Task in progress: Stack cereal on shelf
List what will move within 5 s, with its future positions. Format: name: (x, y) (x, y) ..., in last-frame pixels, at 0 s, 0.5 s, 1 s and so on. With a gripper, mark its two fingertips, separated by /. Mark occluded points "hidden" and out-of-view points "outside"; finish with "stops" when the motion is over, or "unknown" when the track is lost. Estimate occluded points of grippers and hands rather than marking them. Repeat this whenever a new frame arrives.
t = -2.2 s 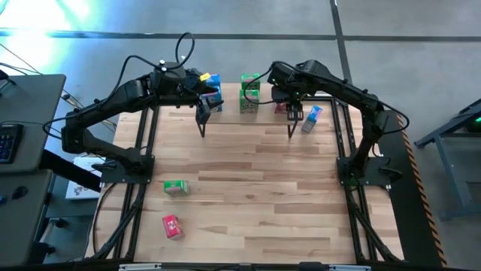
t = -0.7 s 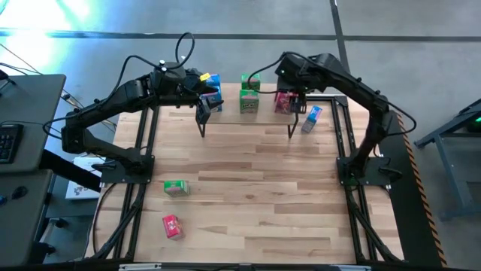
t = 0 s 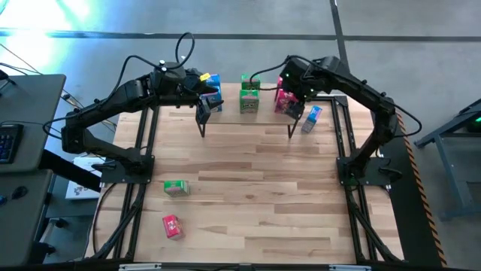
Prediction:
robot's right gripper: (292, 106)/(298, 95) (294, 113)/(300, 102) (290, 111)/(296, 99) (296, 112)/(304, 102) (306, 94)/(319, 88) (315, 85)/(329, 85) (317, 83)/(331, 84) (316, 94)/(327, 98) (311, 104)/(321, 110) (311, 109)/(320, 115) (308, 111)/(318, 117)

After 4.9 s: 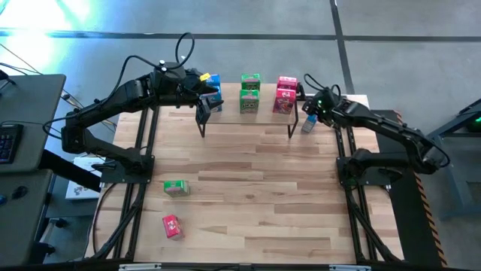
blue cereal box: (311, 119) (311, 119) (312, 120) (314, 122) (321, 125) (309, 134) (283, 149) (264, 157) (259, 160) (257, 162) (259, 164)
robot's right gripper: (308, 110)/(318, 116) (308, 113)/(318, 119) (310, 115)/(320, 121) (312, 117)/(318, 120) (322, 120)/(329, 122) (312, 129)/(319, 129) (284, 148)/(290, 147) (265, 159)/(269, 155) (260, 158)/(262, 151) (257, 164)/(258, 157) (259, 166)/(260, 159)

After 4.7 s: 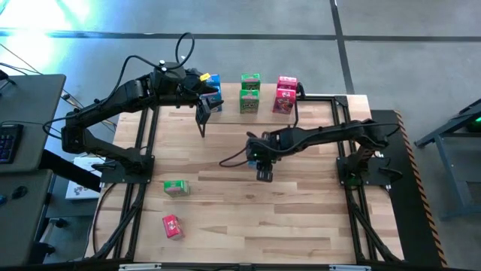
robot's right gripper: (257, 165)/(258, 158) (260, 167)/(261, 159) (261, 168)/(262, 159) (260, 169)/(262, 157) (262, 157)/(265, 145) (283, 140)/(286, 126) (303, 142)/(305, 129) (306, 148)/(308, 136) (306, 155)/(306, 144) (305, 162)/(304, 151) (305, 163)/(304, 153)

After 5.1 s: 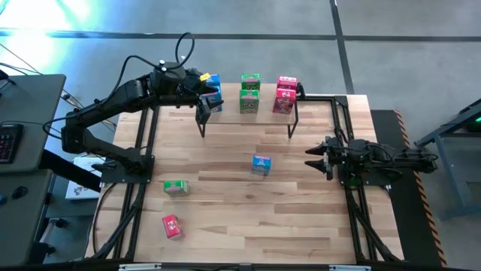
robot's left gripper: (218, 91)/(223, 101) (218, 91)/(223, 101) (218, 90)/(223, 101) (223, 92)/(227, 103) (236, 107)/(238, 119) (251, 135)/(250, 148) (259, 157)/(257, 169) (263, 156)/(261, 170) (263, 155)/(262, 168) (262, 158)/(261, 170) (262, 163)/(261, 170)

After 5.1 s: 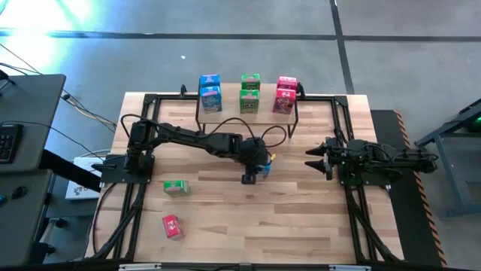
blue cereal box: (261, 166) (250, 161) (230, 142) (221, 121) (215, 111) (213, 109) stops
robot's left gripper: (262, 164)/(261, 171) (251, 158)/(250, 166) (230, 138)/(230, 146) (220, 116)/(221, 124) (216, 107)/(216, 114) (212, 105)/(213, 113) (214, 105)/(215, 112) (213, 103)/(214, 111) (213, 102)/(214, 112) (211, 98)/(213, 110) (206, 92)/(209, 105)

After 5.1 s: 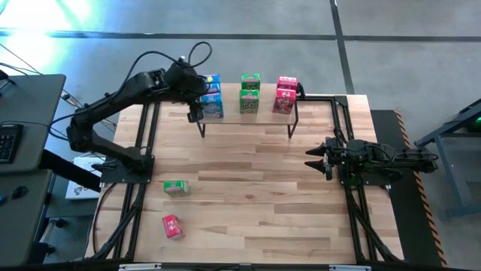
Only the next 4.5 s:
green cereal box: (177, 188) (177, 188) (177, 188) (177, 188) (177, 188) (177, 188) (177, 188) (177, 188) (180, 185) (184, 180)
robot's left gripper: (204, 91)/(207, 104) (191, 99)/(195, 112) (177, 133)/(179, 146) (175, 152)/(177, 165) (173, 166)/(176, 181) (172, 176)/(176, 191) (175, 179)/(178, 194) (178, 180)/(180, 190) (181, 178)/(182, 187) (183, 177)/(184, 183)

